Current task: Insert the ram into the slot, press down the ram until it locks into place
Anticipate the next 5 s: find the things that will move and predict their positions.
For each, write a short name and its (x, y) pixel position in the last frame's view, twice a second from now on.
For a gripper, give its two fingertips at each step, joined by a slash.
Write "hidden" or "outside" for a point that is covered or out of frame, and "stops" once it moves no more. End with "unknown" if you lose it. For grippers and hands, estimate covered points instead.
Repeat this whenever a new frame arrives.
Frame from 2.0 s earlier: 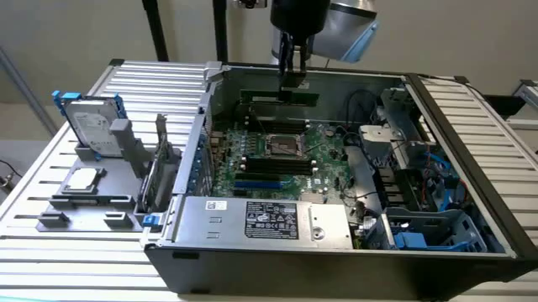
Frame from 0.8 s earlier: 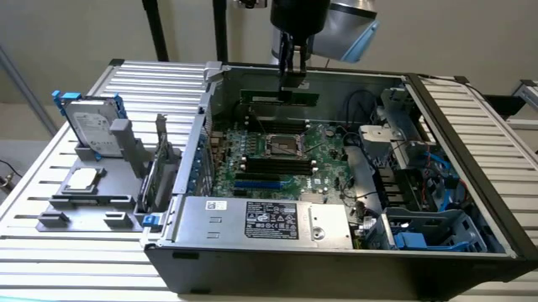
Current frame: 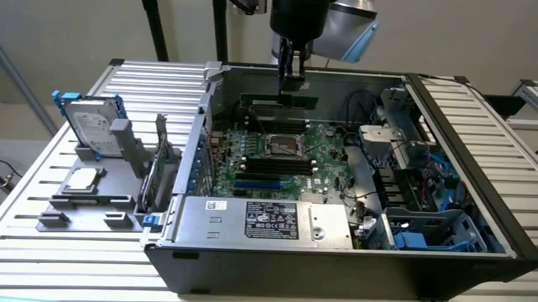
green RAM module: (279, 102) (279, 107) (280, 113) (281, 119) (283, 124) (284, 130) (285, 135) (284, 139) (284, 143) (283, 147) (283, 151)
gripper: (287, 93)/(287, 94) (287, 98)/(287, 99) (287, 104)/(287, 105) (289, 110)/(289, 111) (292, 116)/(292, 117) (292, 122)/(292, 123) (291, 126)/(292, 127) (291, 130)/(291, 131) (290, 133)/(290, 135) (289, 137)/(289, 138) (288, 140)/(288, 141)

